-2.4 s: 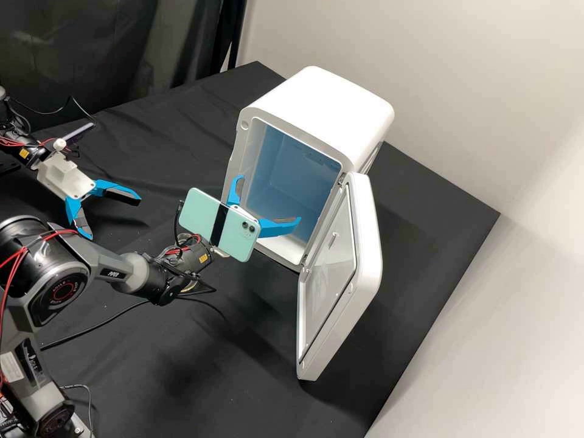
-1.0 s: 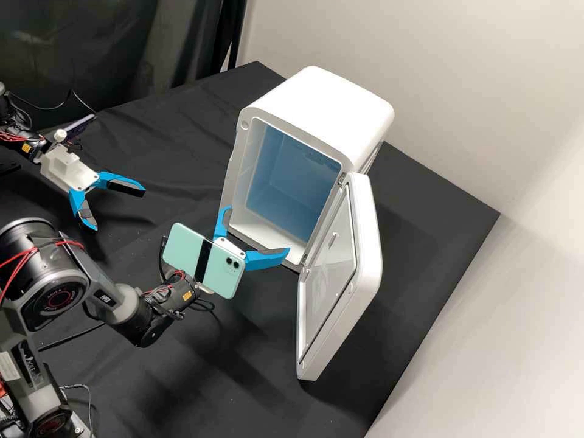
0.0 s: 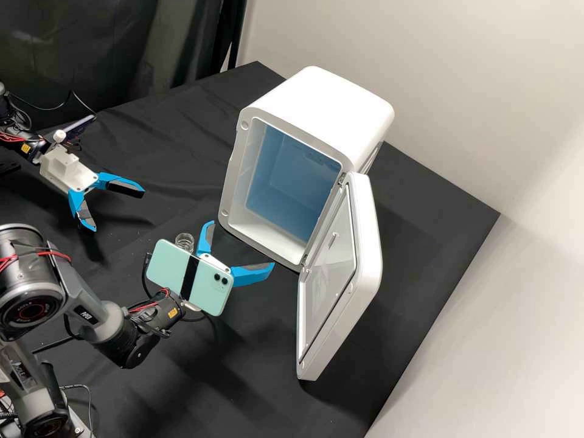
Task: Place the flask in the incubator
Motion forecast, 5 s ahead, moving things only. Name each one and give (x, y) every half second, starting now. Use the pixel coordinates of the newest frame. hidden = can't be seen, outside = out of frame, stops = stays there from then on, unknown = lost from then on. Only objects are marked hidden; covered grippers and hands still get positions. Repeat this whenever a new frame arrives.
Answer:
robot's right gripper: (244, 266) (223, 256) (214, 273) (214, 272) (193, 239) (175, 247) (177, 284) (189, 277) (190, 272) (188, 272) (187, 288)

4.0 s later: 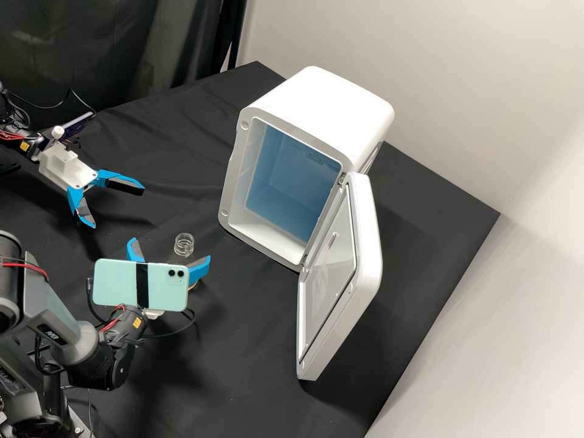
robot's right gripper: (178, 271) (185, 284) (191, 270) (190, 272) (187, 277) (194, 288) (202, 282) stops

